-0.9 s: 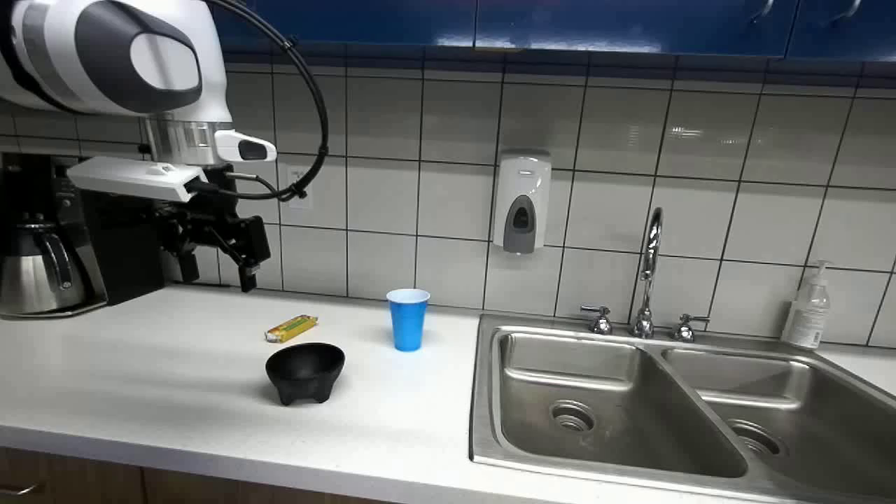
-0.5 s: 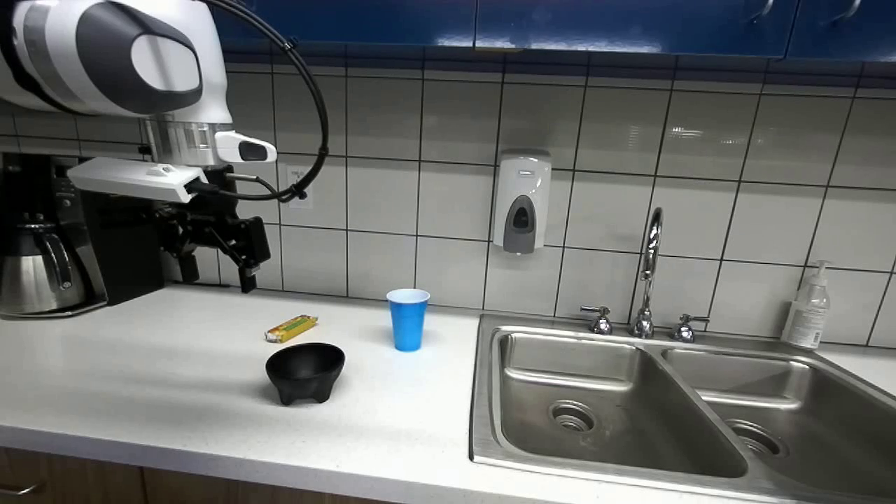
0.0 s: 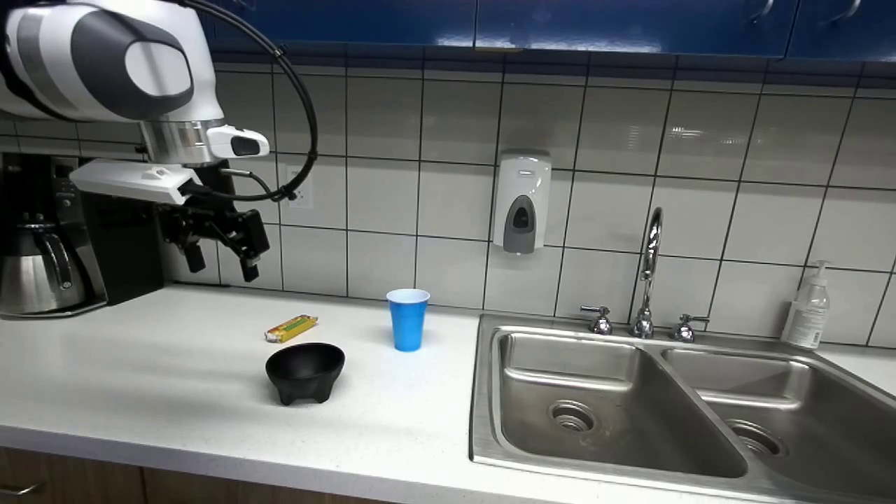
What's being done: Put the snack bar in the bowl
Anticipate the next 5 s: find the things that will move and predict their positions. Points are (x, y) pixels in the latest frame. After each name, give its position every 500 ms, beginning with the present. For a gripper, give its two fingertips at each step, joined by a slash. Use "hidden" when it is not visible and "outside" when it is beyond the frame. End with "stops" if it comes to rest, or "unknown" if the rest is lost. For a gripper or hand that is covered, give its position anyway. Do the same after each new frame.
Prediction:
gripper: (251, 279)/(199, 272) (229, 269)/(184, 263) (254, 282)/(216, 275) (260, 292)/(225, 283) (265, 299)/(233, 291) (282, 305)/(252, 296) (295, 310)/(267, 302) (296, 319)/(268, 311) (297, 327)/(271, 319) (296, 335)/(274, 327) (291, 335)/(279, 331)

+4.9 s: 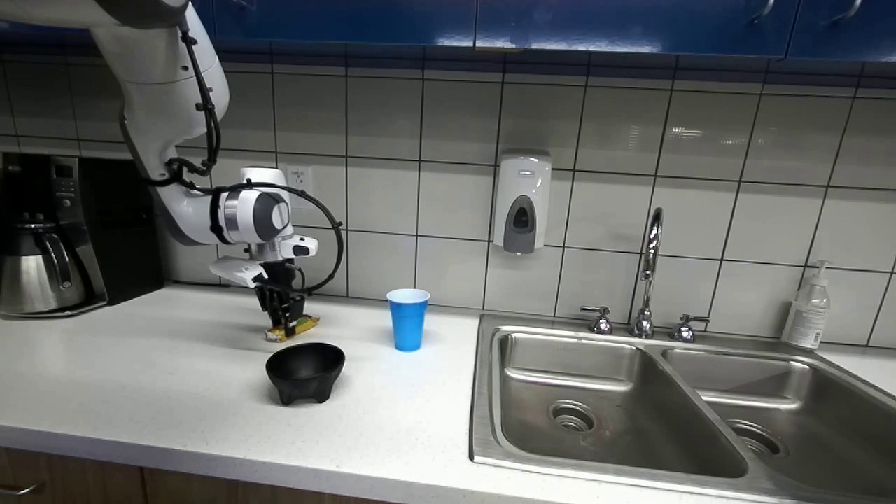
yellow wrapped snack bar: (293, 329) (288, 322) (284, 314) (284, 308) (288, 303) (291, 303) (299, 318) (306, 331) (303, 337) (307, 353) (307, 357)
gripper: (291, 335)/(279, 331) (288, 331)/(276, 326) (281, 320)/(268, 315) (282, 316)/(269, 311) (290, 309)/(276, 304) (290, 311)/(273, 306) (302, 325)/(284, 320) (309, 339)/(290, 333) (305, 347)/(284, 342) (311, 348)/(283, 341) (319, 345)/(275, 333)

